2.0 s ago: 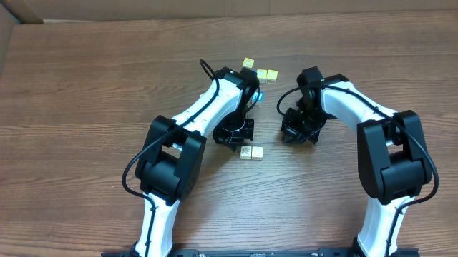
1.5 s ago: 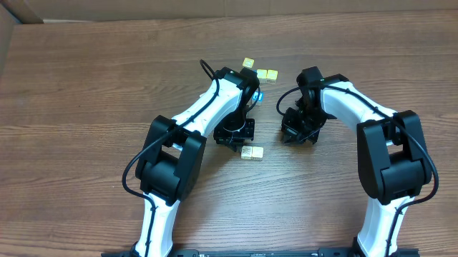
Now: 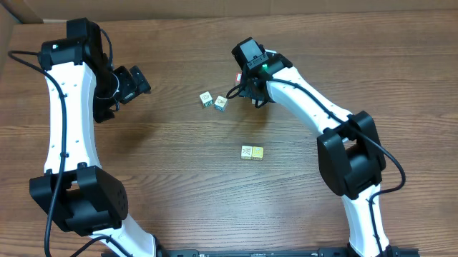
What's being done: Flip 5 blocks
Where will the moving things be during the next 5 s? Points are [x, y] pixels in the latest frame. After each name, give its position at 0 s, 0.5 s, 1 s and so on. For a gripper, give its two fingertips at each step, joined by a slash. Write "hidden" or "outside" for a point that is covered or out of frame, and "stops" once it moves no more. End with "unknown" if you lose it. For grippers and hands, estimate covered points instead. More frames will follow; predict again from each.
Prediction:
blue letter block: [257, 99] hidden hidden hidden hidden [278, 124] [284, 132] [282, 143] [277, 147] [276, 149] [275, 154]
robot's right gripper: [248, 90]/[266, 93] [249, 93]/[264, 96] [251, 95]/[266, 97] [253, 97]/[265, 99] [262, 107]/[270, 108] [276, 126]/[284, 127] [283, 130]/[291, 130] [278, 143]/[286, 143] [273, 145]/[281, 146] [272, 147]/[281, 147] [269, 151]/[285, 153]

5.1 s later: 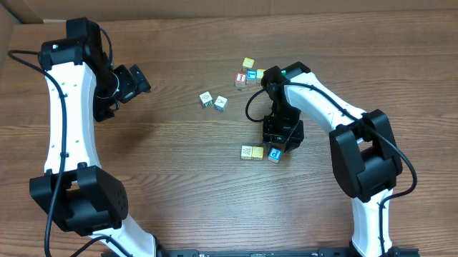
robot's right gripper: [269, 151]/[285, 153] [289, 133]/[289, 133] [315, 131]/[315, 131] [298, 149]/[298, 149] [285, 153]/[285, 153] [287, 153]/[287, 153] [284, 151]/[284, 151] [282, 156]/[282, 156] [279, 157]/[279, 157] [275, 156]/[275, 156] [286, 138]/[286, 138]

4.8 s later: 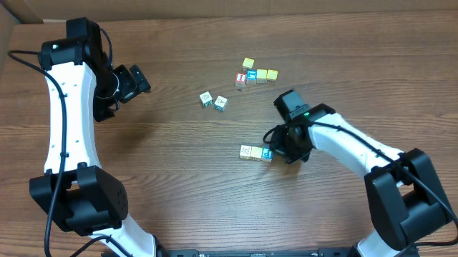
robot's right gripper: [279, 154]/[280, 155] [275, 125]/[275, 125] [224, 151]/[224, 151] [227, 150]/[227, 150] [236, 154]/[236, 154] [239, 156]/[239, 156] [241, 158]/[242, 158] [221, 148]/[221, 148] [239, 143]/[239, 143] [237, 151]/[237, 151] [243, 152]/[243, 152]

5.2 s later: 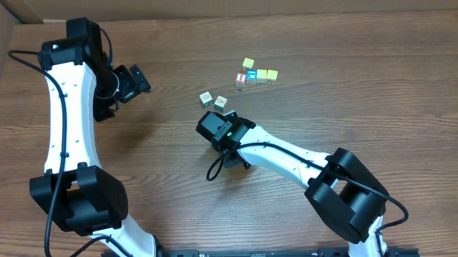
robot's right gripper: [241, 151]/[242, 151] [203, 89]/[225, 84] [215, 106]/[231, 96] [211, 105]/[224, 93] [214, 111]/[225, 98] [216, 111]/[225, 101] [216, 111]/[226, 103] [217, 111]/[226, 106] [210, 111]/[227, 103] [213, 108]/[226, 102] [208, 99]/[224, 93]

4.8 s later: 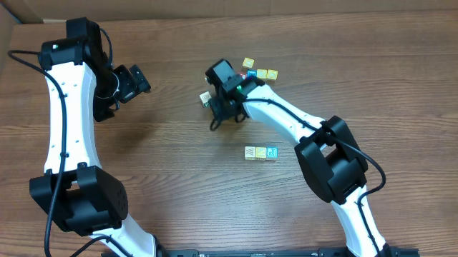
robot's right gripper: [216, 111]/[230, 105] [206, 102]/[226, 95] [210, 109]/[231, 101] [212, 103]/[228, 97] [220, 109]/[229, 105] [225, 124]/[235, 121] [224, 149]/[235, 147] [219, 149]/[239, 146] [213, 133]/[221, 132] [201, 144]/[201, 144] [216, 147]/[216, 147]

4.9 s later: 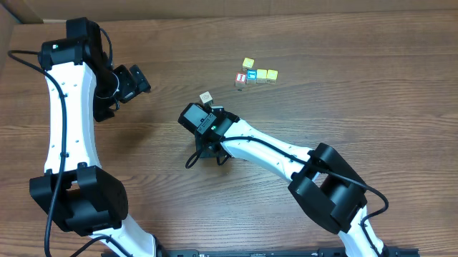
robot's right gripper: [214, 148]/[214, 148] [225, 150]/[225, 150] [228, 151]/[228, 151] [230, 152]/[230, 152] [233, 153]/[233, 153] [225, 146]/[225, 146] [247, 114]/[247, 114] [242, 136]/[242, 136] [245, 141]/[245, 141] [243, 140]/[243, 140] [242, 144]/[242, 144]

